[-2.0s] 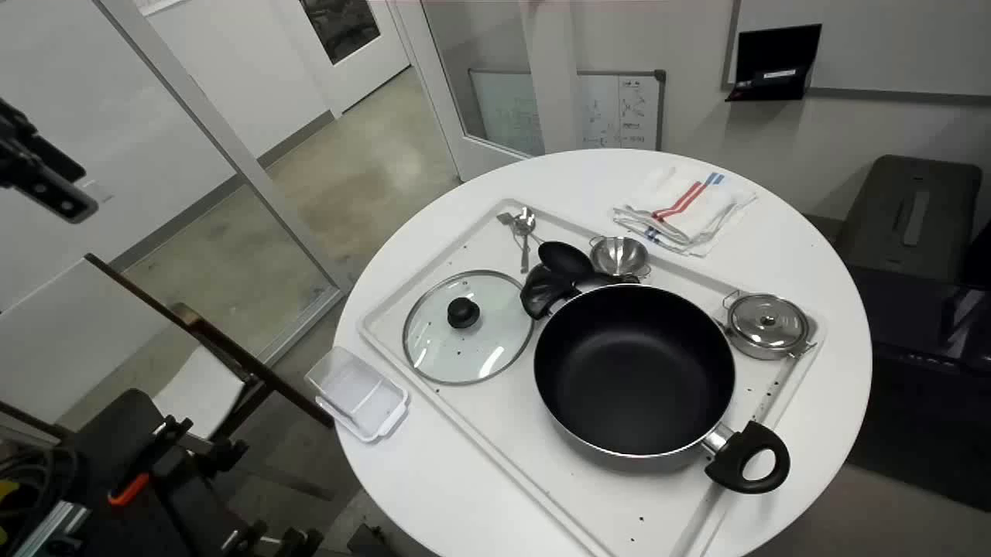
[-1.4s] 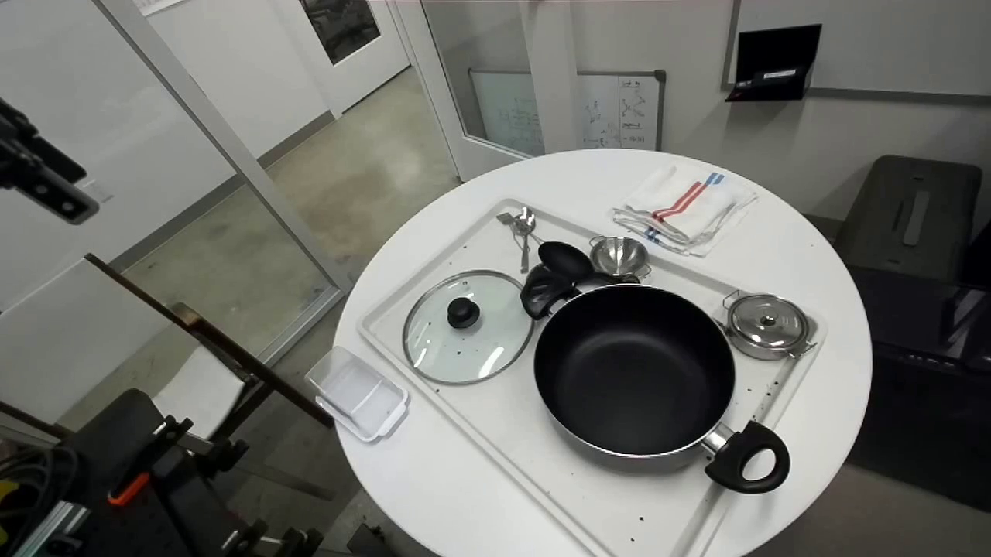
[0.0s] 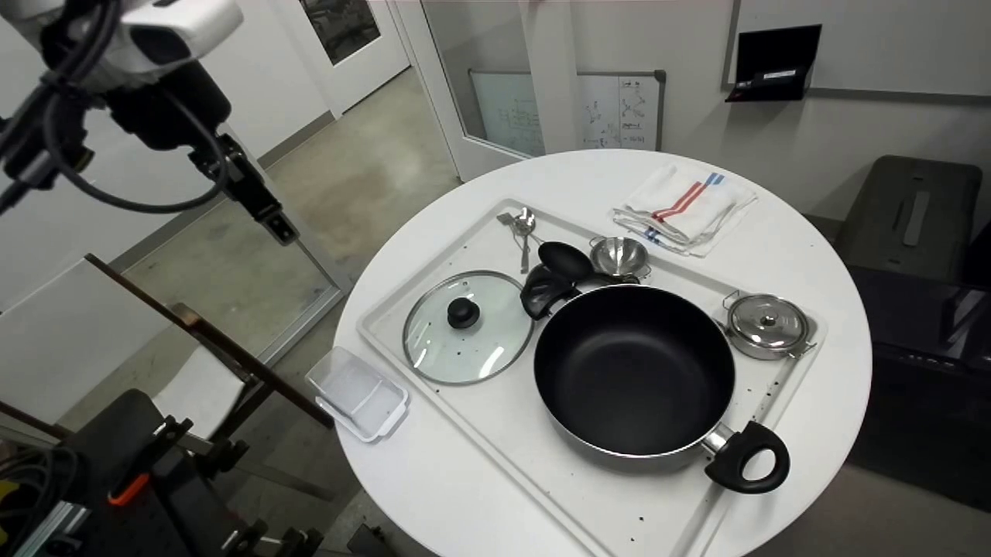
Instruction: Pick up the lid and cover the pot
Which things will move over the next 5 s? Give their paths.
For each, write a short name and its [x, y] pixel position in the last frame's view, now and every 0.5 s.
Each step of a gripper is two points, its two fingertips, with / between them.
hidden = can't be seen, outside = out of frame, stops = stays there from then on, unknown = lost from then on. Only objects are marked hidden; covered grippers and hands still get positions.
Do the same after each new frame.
gripper: [292, 238]/[265, 209] [353, 261]/[324, 232] [401, 271]/[371, 244] [433, 284]/[403, 260] [458, 295]/[427, 274] [471, 296]/[440, 278] [472, 306]/[442, 288] [477, 318]/[447, 300] [478, 323]/[451, 307] [476, 314]/[459, 304] [475, 312]/[458, 303]

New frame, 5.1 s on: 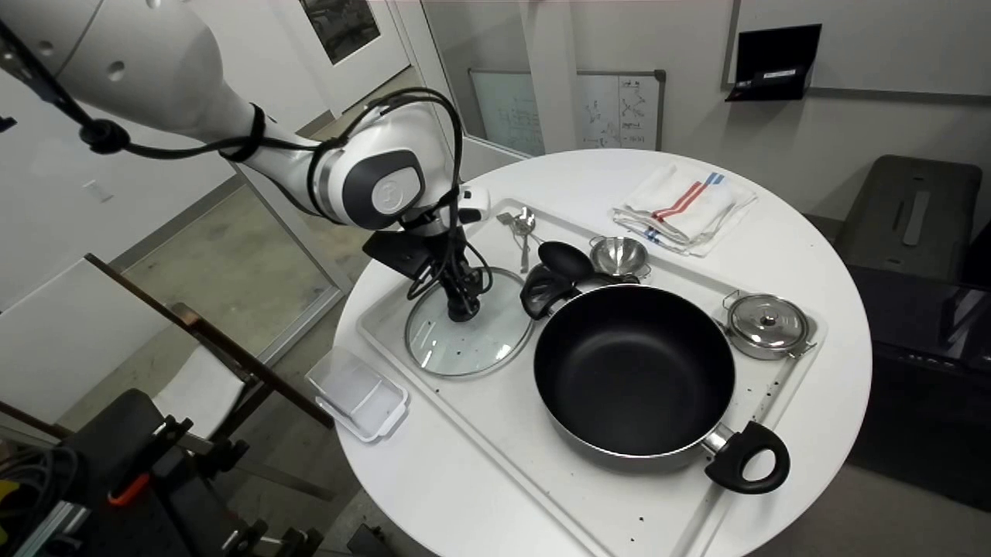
glass lid with black knob: [469, 320] [451, 314] [442, 299] [434, 282] [457, 284] [496, 294] [534, 303] [563, 324] [591, 345] [610, 356] [629, 366]
gripper: [473, 312]/[457, 303] [456, 307]/[438, 298] [438, 294]/[420, 285] [432, 273]/[413, 262] [450, 266]/[432, 250] [485, 283]/[470, 260] [530, 299]/[521, 270] [568, 321]/[565, 288] [587, 342]/[589, 309] [611, 358]/[617, 325] [622, 368]/[631, 336]

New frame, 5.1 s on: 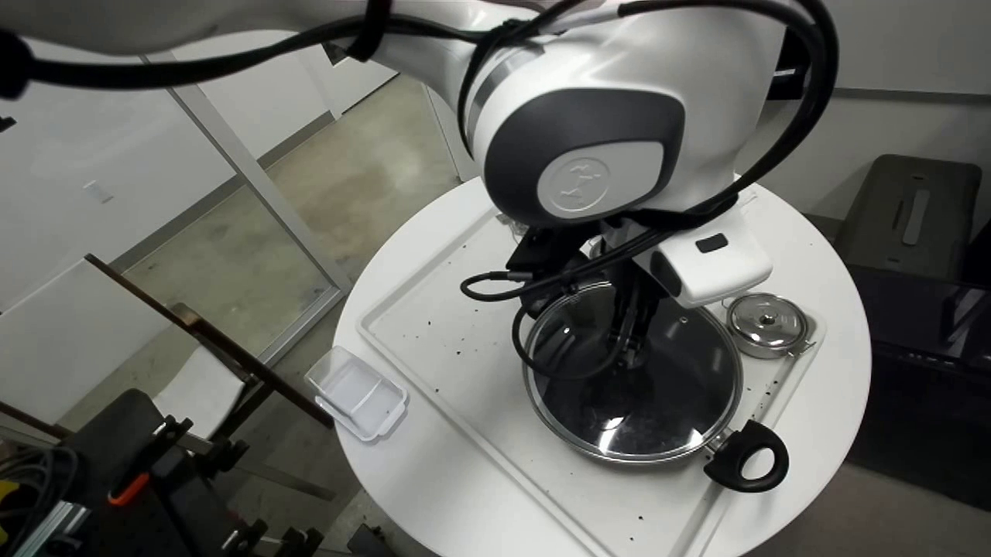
gripper: [624, 370]/[634, 338] [631, 367]/[641, 336] [628, 365]/[638, 334] [622, 366]/[632, 336] [623, 367]/[633, 337] [625, 369]/[635, 339] [627, 368]/[637, 339] [629, 368]/[643, 327] [634, 363]/[652, 307] [631, 358]/[648, 303] [626, 354]/[643, 299]

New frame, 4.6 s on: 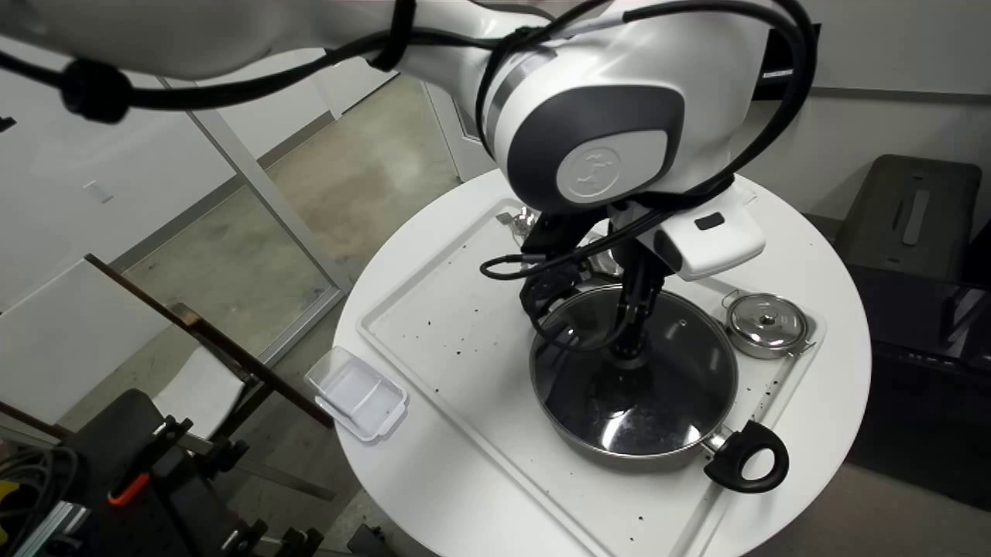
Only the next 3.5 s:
gripper: [629, 356]/[646, 301] [625, 355]/[642, 300] [617, 365]/[634, 313] [622, 364]/[632, 334] stops

